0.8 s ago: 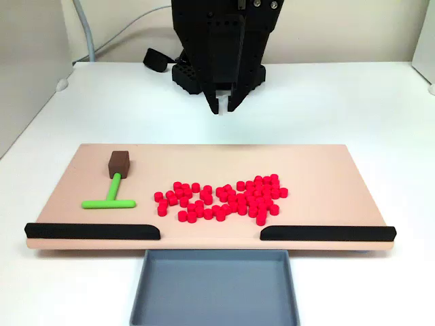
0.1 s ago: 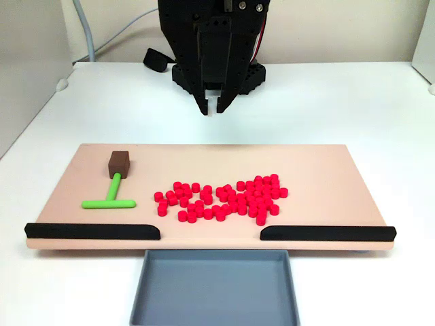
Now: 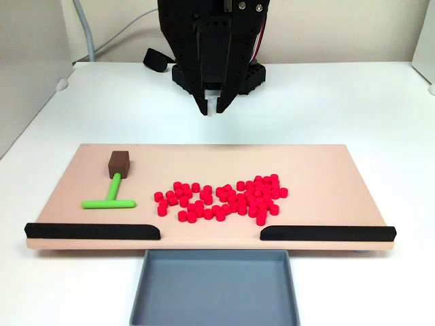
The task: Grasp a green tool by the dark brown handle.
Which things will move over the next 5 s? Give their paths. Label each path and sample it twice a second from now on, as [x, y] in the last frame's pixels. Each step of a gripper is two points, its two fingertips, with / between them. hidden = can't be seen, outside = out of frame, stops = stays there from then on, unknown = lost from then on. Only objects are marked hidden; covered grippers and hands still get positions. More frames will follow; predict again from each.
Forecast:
green tool with brown handle: [114, 183] [114, 183] [114, 183] [114, 183] [114, 183] [114, 183] [114, 183] [114, 183] [112, 182] [124, 162] [173, 117]
gripper: [211, 112]/[211, 112] [209, 112]/[209, 112] [190, 116]/[190, 116] [132, 130]/[132, 130] [104, 149]/[136, 149] [95, 160]/[138, 160] [99, 167]/[135, 167] [105, 170]/[133, 170] [105, 169]/[120, 169] [109, 156]/[121, 156] [168, 103]/[180, 104]

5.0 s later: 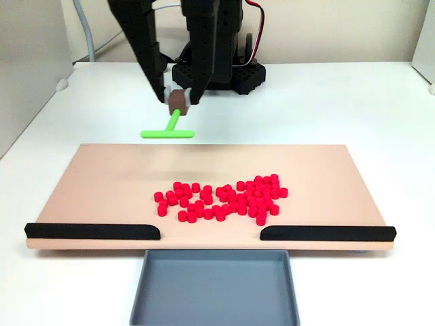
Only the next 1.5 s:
green tool with brown handle: [173, 117] [214, 115] [213, 118] [206, 119]
gripper: [168, 103]/[180, 104] [213, 100]/[225, 100] [210, 104]/[221, 105] [199, 104]/[211, 104]

